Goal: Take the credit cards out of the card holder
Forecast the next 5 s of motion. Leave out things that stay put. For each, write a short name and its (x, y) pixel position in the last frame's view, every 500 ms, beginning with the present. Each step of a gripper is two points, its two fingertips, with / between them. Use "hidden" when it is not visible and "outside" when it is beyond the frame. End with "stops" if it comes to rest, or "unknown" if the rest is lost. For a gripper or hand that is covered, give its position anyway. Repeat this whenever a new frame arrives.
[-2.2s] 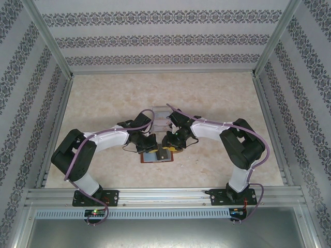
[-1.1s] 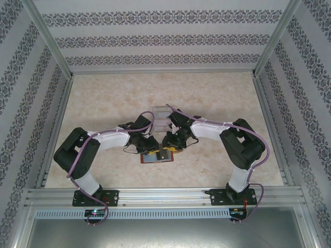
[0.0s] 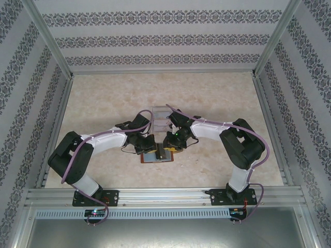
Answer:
black credit card: (160, 151) (156, 151) (154, 152) (154, 152) (155, 152) (156, 144) (157, 135) (159, 127) (160, 117) (161, 109) (162, 109)
robot's left gripper: (155, 150)/(155, 150) (151, 149)/(152, 149) (150, 150)/(151, 150) (152, 150)/(153, 150) (153, 149)/(153, 149) (153, 143)/(153, 143) (155, 135)/(155, 135) (158, 126)/(158, 126) (161, 113)/(161, 113) (160, 107)/(160, 107) (161, 108)/(161, 108)
robot's right gripper: (165, 148)/(169, 150) (165, 148)/(169, 150) (165, 148)/(169, 150) (165, 148)/(169, 150) (166, 148)/(170, 150) (169, 145)/(174, 147) (176, 140)/(181, 141) (181, 137)/(185, 139) (185, 137)/(189, 139) (188, 139)/(192, 141) (191, 139)/(195, 140)

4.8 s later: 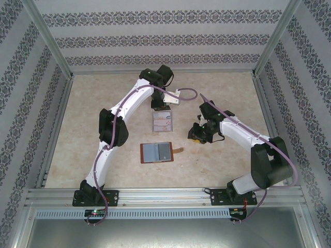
robot's left gripper: (161, 107)/(161, 107) (161, 109)/(161, 109) (159, 99)/(160, 104) (160, 98)/(162, 101) (158, 97)/(161, 99) (157, 107)/(161, 107) (153, 126)/(156, 125) (159, 136)/(162, 135) (165, 146)/(167, 145) (167, 152)/(170, 152) (164, 152)/(166, 152)
robot's right gripper: (190, 139)/(194, 140) (191, 139)/(195, 140) (191, 139)/(195, 140) (189, 139)/(194, 141) (184, 139)/(188, 141) (179, 138)/(183, 140) (171, 144)/(175, 145) (172, 150)/(176, 151) stops

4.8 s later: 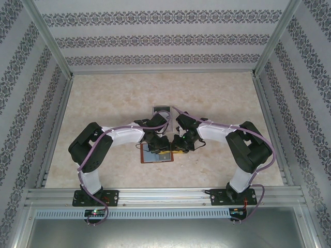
brown leather card holder: (157, 152) (157, 152) (157, 152) (157, 152) (157, 152) (157, 152) (159, 152) (171, 149) stops
black credit card: (164, 151) (164, 151) (164, 151) (164, 151) (164, 151) (164, 151) (166, 151) (177, 148) stops
robot's left gripper: (166, 152)/(169, 151) (162, 152)/(163, 152) (161, 152)/(161, 152) (160, 152)/(160, 152) (153, 147)/(153, 147) (137, 156)/(137, 156) (138, 156)/(138, 156) (155, 152)/(155, 152) (158, 150)/(158, 150) (157, 150)/(157, 150) (160, 148)/(161, 148)
robot's right gripper: (173, 151)/(177, 152) (173, 151)/(177, 152) (167, 151)/(171, 152) (166, 151)/(170, 152) (167, 152)/(170, 152) (167, 152)/(169, 152) (164, 151)/(168, 152) (164, 150)/(168, 151) (175, 144)/(179, 145) (178, 145)/(183, 147) (170, 149)/(175, 151)

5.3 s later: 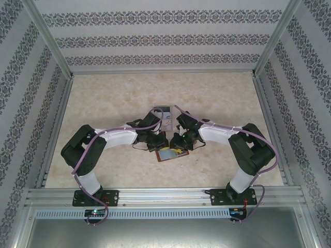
brown leather card holder: (172, 150) (172, 150) (171, 150) (171, 150) (172, 150) (167, 151) (159, 151) stops
black credit card: (179, 148) (179, 148) (179, 148) (178, 148) (180, 148) (174, 150) (167, 150) stops
robot's left gripper: (168, 147)/(168, 147) (168, 150)/(168, 150) (168, 150)/(168, 150) (164, 148)/(164, 148) (148, 143)/(149, 142) (140, 143)/(141, 143) (139, 144)/(139, 143) (142, 139)/(143, 139) (161, 148)/(161, 148) stops
robot's right gripper: (171, 149)/(175, 150) (171, 147)/(175, 149) (175, 144)/(180, 146) (171, 148)/(174, 149) (173, 147)/(174, 147) (159, 150)/(162, 150) (145, 150)/(150, 150) (152, 146)/(158, 147) (170, 145)/(176, 147) (170, 145)/(174, 146) (168, 146)/(171, 148)

